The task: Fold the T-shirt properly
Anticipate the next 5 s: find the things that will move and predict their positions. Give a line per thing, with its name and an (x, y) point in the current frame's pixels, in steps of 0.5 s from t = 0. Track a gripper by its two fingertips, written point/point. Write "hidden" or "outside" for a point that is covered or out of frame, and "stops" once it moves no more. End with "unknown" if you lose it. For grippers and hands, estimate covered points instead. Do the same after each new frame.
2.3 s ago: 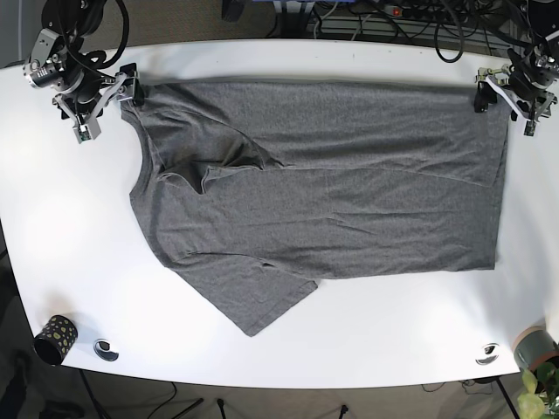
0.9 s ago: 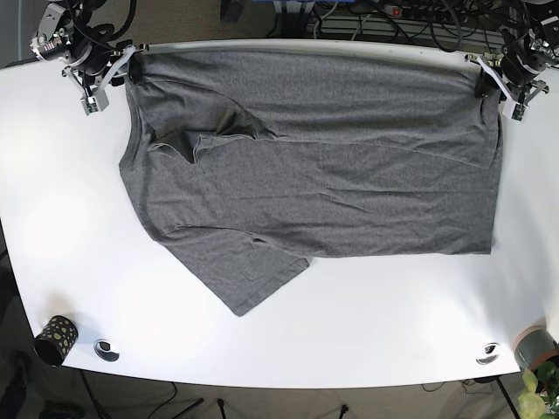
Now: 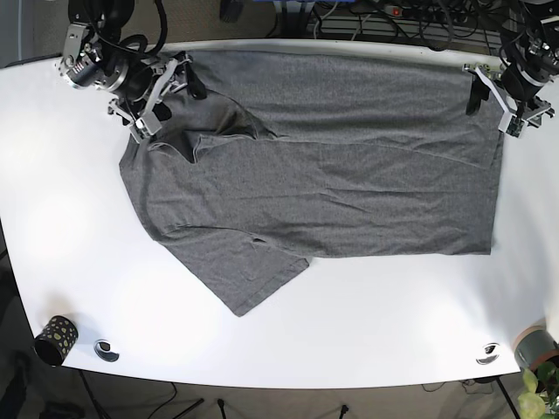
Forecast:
robot's left gripper: (500, 126)/(472, 111) (500, 116)/(471, 102) (500, 116)/(472, 102) (499, 165)/(469, 153) (495, 209)/(465, 199) (502, 213)/(472, 209) (503, 218)/(474, 214) (510, 230)/(473, 225) (503, 246)/(470, 252) (504, 244)/(472, 251) (488, 248)/(479, 250)
robot's right gripper: (196, 101)/(164, 117) (223, 136)/(203, 147) (223, 185)/(203, 196) (148, 210)/(126, 218) (146, 244)/(125, 247) (165, 247)/(140, 249) (172, 236)/(147, 237) (175, 234)/(170, 234) stops

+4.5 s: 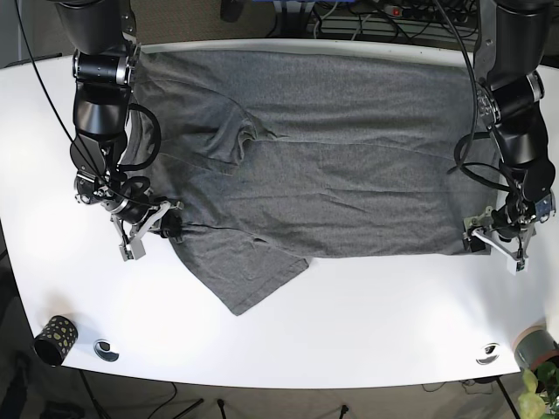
grey T-shirt: (302, 161) (302, 161) (307, 170) (305, 164) (301, 152) (295, 134) (291, 121) stops
robot's left gripper: (504, 244)/(472, 251) (488, 248)/(479, 250) (492, 266)/(492, 266) (489, 260)/(489, 260) (503, 227)/(502, 227) (500, 179)/(499, 178) (503, 145)/(502, 145) (516, 164)/(484, 154) (493, 167)/(461, 156) (484, 150)/(452, 139) (491, 146)/(459, 137)
robot's right gripper: (175, 232)/(173, 233) (175, 232)/(173, 233) (172, 243)/(170, 244) (154, 245)/(152, 246) (129, 213)/(127, 214) (128, 156)/(125, 157) (137, 116)/(124, 120) (145, 126)/(103, 137) (160, 172)/(120, 183) (196, 175)/(161, 186) (214, 177)/(191, 186)

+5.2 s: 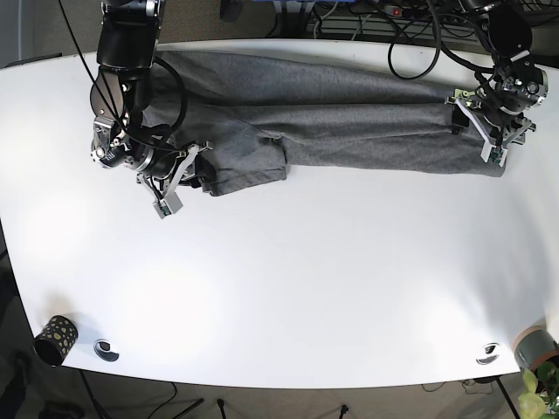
grey T-shirt: (293, 118) (291, 119) (293, 117) (296, 116) (296, 117) (295, 123) (295, 140) (296, 142) (295, 141) (284, 139) (265, 142)
robot's left gripper: (491, 146)/(459, 137) (487, 146)/(456, 138) (485, 146)/(454, 137) (487, 149)/(456, 139) (488, 159)/(458, 151) (515, 156)/(486, 156) (524, 140)/(488, 143) (500, 133)/(477, 136) (477, 130)/(474, 131) (447, 142)/(445, 140) (371, 162)/(368, 160)
robot's right gripper: (211, 178)/(200, 182) (188, 184)/(186, 185) (174, 143)/(172, 144) (161, 111)/(141, 117) (187, 102)/(152, 114) (207, 111)/(178, 120) (209, 142)/(177, 155) stops

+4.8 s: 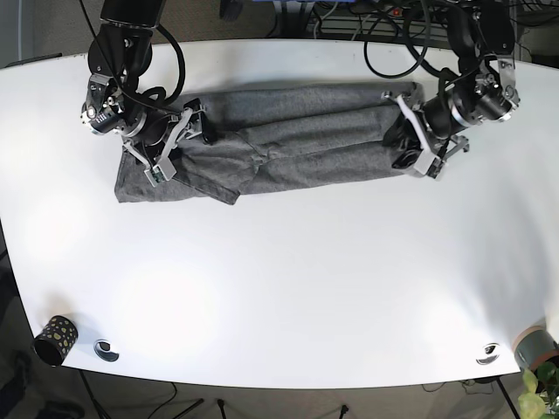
grey T-shirt: (266, 141) (263, 142) (260, 142) (260, 142) (260, 143) (260, 146) (260, 149) (260, 150) (260, 150) (260, 151) (240, 157)
robot's left gripper: (396, 152)/(393, 150) (341, 160)/(338, 159) (343, 163)/(316, 145) (318, 167)/(291, 141) (374, 158)/(348, 137) (370, 143)/(361, 137) (382, 166)/(375, 157) (408, 173)/(398, 166) (400, 164)/(390, 159) (389, 163)/(380, 159) (372, 164)/(363, 159)
robot's right gripper: (208, 140)/(176, 153) (212, 141)/(180, 153) (213, 141)/(181, 153) (213, 142)/(181, 154) (210, 153)/(176, 168) (140, 183)/(105, 187) (119, 168)/(94, 162) (147, 149)/(124, 142) (171, 154)/(148, 149) (158, 148)/(155, 147) (130, 168)/(127, 169)

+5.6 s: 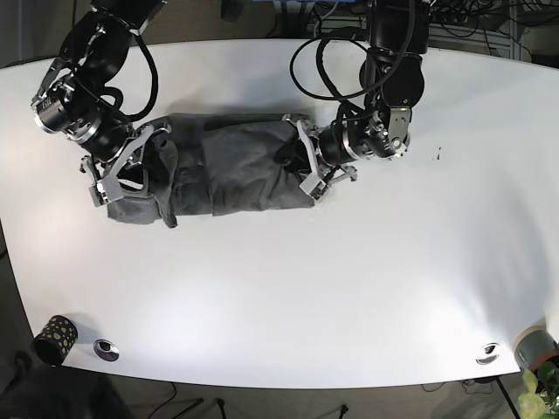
grey T-shirt: (212, 166) (226, 165) (228, 164) (230, 163) (231, 163) (231, 161) (231, 161) (231, 161) (241, 162) stops
robot's left gripper: (292, 161)/(284, 155) (278, 157)/(271, 151) (278, 158)/(270, 152) (289, 168)/(280, 162) (368, 192)/(359, 186) (396, 182)/(387, 175) (396, 182)/(387, 176) (393, 176)/(385, 169) (382, 175)/(373, 168) (312, 191)/(304, 181) (246, 169)/(240, 159)
robot's right gripper: (157, 181)/(154, 183) (211, 178)/(208, 180) (252, 165)/(225, 181) (255, 167)/(218, 194) (233, 152)/(198, 175) (289, 113)/(270, 131) (299, 137)/(280, 158) (264, 199)/(243, 214) (309, 175)/(290, 191) (250, 218)/(231, 232) (196, 206)/(177, 213)

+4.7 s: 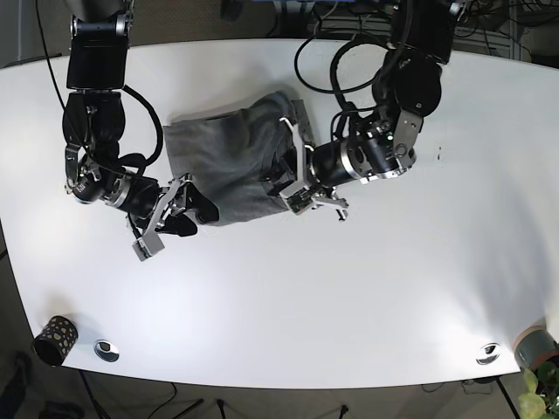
grey T-shirt: (242, 162) (245, 159) (259, 170) (263, 179) (262, 181) (261, 181) (261, 185) (266, 191) (270, 193) stops
robot's left gripper: (274, 192)/(267, 182) (263, 156)/(257, 146) (305, 155)/(299, 145) (351, 193)/(343, 184) (320, 172)/(311, 163) (272, 173)/(265, 165) (308, 173)/(299, 166) (345, 184)/(337, 177) (356, 203)/(347, 194) (326, 157)/(318, 149) (331, 178)/(323, 171)
robot's right gripper: (213, 220)/(193, 230) (200, 196)/(180, 203) (198, 196)/(178, 203) (198, 211)/(176, 223) (185, 222)/(163, 233) (203, 182)/(181, 194) (225, 152)/(203, 164) (215, 152)/(194, 164) (206, 205)/(183, 220) (192, 249)/(170, 259) (199, 225)/(177, 233)

